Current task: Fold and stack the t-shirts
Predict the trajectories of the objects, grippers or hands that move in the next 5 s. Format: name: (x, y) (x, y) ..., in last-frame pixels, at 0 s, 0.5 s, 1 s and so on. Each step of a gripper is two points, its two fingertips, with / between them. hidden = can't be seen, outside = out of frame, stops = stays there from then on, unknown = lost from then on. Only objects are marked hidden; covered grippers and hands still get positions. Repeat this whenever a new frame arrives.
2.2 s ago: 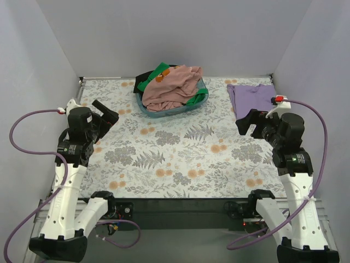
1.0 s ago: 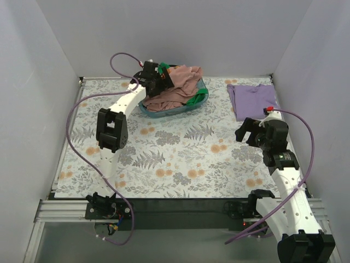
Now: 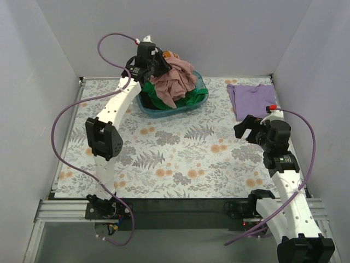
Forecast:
pink t-shirt with pixel game print: (173, 78) (176, 79) (181, 127) (181, 158) (181, 158) (181, 158) (180, 158) (179, 158) (177, 154) (178, 141) (185, 122)
robot's left gripper: (170, 68)/(171, 67) (174, 64)/(175, 63) (166, 112)/(182, 106) (138, 163)/(155, 153) (138, 191)/(153, 180) (150, 188)/(151, 188) (143, 184)/(144, 183) (141, 184)/(142, 183) (138, 178)/(139, 177) (122, 101)/(123, 100) (80, 80)/(81, 79)
robot's right gripper: (235, 126)/(252, 129) (235, 126)/(252, 129) (232, 127)/(248, 129) (201, 164)/(217, 161) (195, 180)/(213, 176) (195, 174)/(213, 173) (180, 166)/(192, 162) (183, 172)/(190, 169) (189, 164)/(189, 164) (229, 99)/(229, 99) (292, 65)/(292, 65)

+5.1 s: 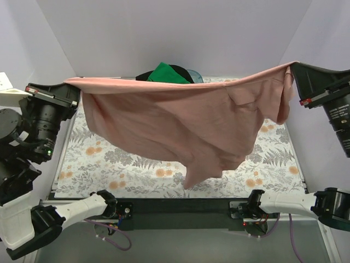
pink t-shirt with pixel game print: (186, 119) (170, 119) (175, 127) (196, 97) (195, 112) (187, 136) (190, 151) (190, 168) (187, 171) (186, 169) (186, 159)
robot's left gripper: (78, 79)/(79, 78) (61, 81)/(61, 80) (118, 93)/(118, 92) (91, 55)/(92, 54) (117, 141)/(118, 140) (104, 120)/(104, 120) (63, 101)/(63, 101) (115, 125)/(124, 115) (113, 136)/(125, 121) (134, 165)/(147, 152) (134, 156)/(147, 143)
robot's right gripper: (293, 61)/(293, 61) (294, 56)/(294, 56) (232, 61)/(232, 61) (295, 21)/(295, 21) (236, 138)/(236, 138) (263, 118)/(263, 118) (340, 89)/(340, 89) (238, 95)/(238, 95) (220, 110)/(238, 111) (216, 157)/(232, 161) (205, 127)/(220, 131)

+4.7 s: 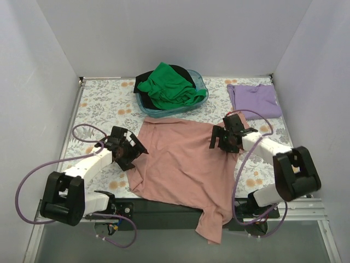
pink t-shirt with pixel game print: (187, 169) (185, 152) (184, 152) (187, 151) (187, 151) (187, 151) (184, 150) (178, 149) (177, 142) (175, 121) (174, 115)
robot's left gripper: (134, 166)/(148, 153) (130, 150)/(142, 137) (120, 155)/(133, 141) (128, 167)/(136, 161) (131, 166)/(138, 161) (134, 165)/(134, 164) (120, 162)/(121, 162) (108, 154)/(109, 153) (109, 151)/(110, 150) (107, 117)/(108, 116) (74, 51)/(74, 50)
robot's right gripper: (210, 147)/(227, 150) (207, 121)/(222, 125) (220, 129)/(237, 133) (225, 145)/(243, 150) (226, 150)/(243, 155) (226, 155)/(243, 159) (198, 176)/(214, 169) (192, 215)/(206, 201) (202, 212)/(208, 208) (219, 137)/(219, 137) (268, 61)/(268, 61)

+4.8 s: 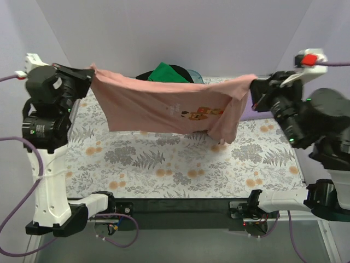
pink t-shirt with pixel game print: (174, 106) (174, 134) (175, 162) (175, 181) (175, 181) (175, 181) (175, 180) (175, 180) (174, 179) (173, 179) (174, 150)
robot's left gripper: (92, 70)/(92, 69) (45, 59)/(45, 58) (105, 98)/(106, 98) (107, 135)/(117, 119) (119, 144)/(131, 129) (122, 146)/(131, 135) (128, 136)/(128, 135) (125, 128)/(125, 127) (120, 131)/(120, 130) (118, 132)/(118, 132) (107, 112)/(107, 112)
robot's right gripper: (250, 79)/(250, 79) (331, 55)/(331, 55) (224, 83)/(224, 83) (206, 117)/(223, 112) (211, 122)/(229, 121) (211, 123)/(228, 122) (209, 118)/(222, 117) (213, 116)/(219, 116) (210, 119)/(217, 118) (216, 119)/(216, 119) (234, 89)/(234, 89)

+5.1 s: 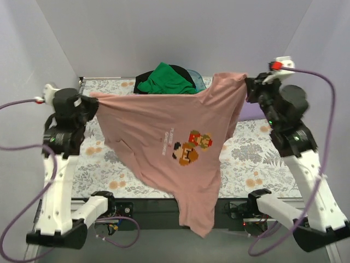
pink t-shirt with pixel game print: (175, 140) (183, 116) (175, 138) (174, 148) (173, 156) (172, 163) stops
robot's left gripper: (95, 99)/(95, 98) (13, 85)/(13, 84) (83, 83)/(83, 82) (114, 115)/(114, 115) (116, 120)/(117, 120) (114, 129)/(115, 128) (114, 130)/(114, 129) (107, 143)/(118, 129) (106, 135)/(117, 118) (106, 145)/(117, 128) (106, 146)/(117, 129)
robot's right gripper: (247, 78)/(247, 78) (349, 71)/(349, 71) (259, 51)/(259, 51) (226, 93)/(226, 93) (226, 99)/(226, 99) (231, 126)/(231, 126) (225, 151)/(225, 151) (222, 163)/(230, 164) (191, 167)/(207, 160) (202, 160)/(211, 159) (205, 151)/(215, 150)

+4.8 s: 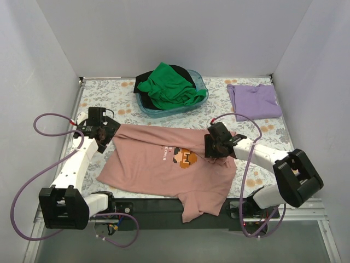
pink t-shirt with pixel game print: (172, 165) (173, 164) (173, 164) (173, 164) (173, 164) (173, 164) (173, 162) (172, 150) (169, 145) stops
robot's left gripper: (105, 146)/(116, 128) (106, 146)/(117, 129) (107, 146)/(118, 129) (106, 146)/(117, 129) (106, 147)/(118, 130) (109, 141)/(121, 125) (122, 141)/(134, 128) (119, 129)/(131, 116) (98, 133)/(108, 119) (107, 126)/(108, 123) (107, 126)/(107, 125)
robot's right gripper: (205, 155)/(215, 154) (199, 149)/(208, 147) (206, 158)/(211, 157) (207, 155)/(207, 155) (197, 165)/(197, 165) (189, 155)/(205, 154) (212, 140)/(227, 143) (207, 115)/(221, 117) (211, 105)/(226, 105) (204, 133)/(220, 132) (208, 145)/(214, 145)

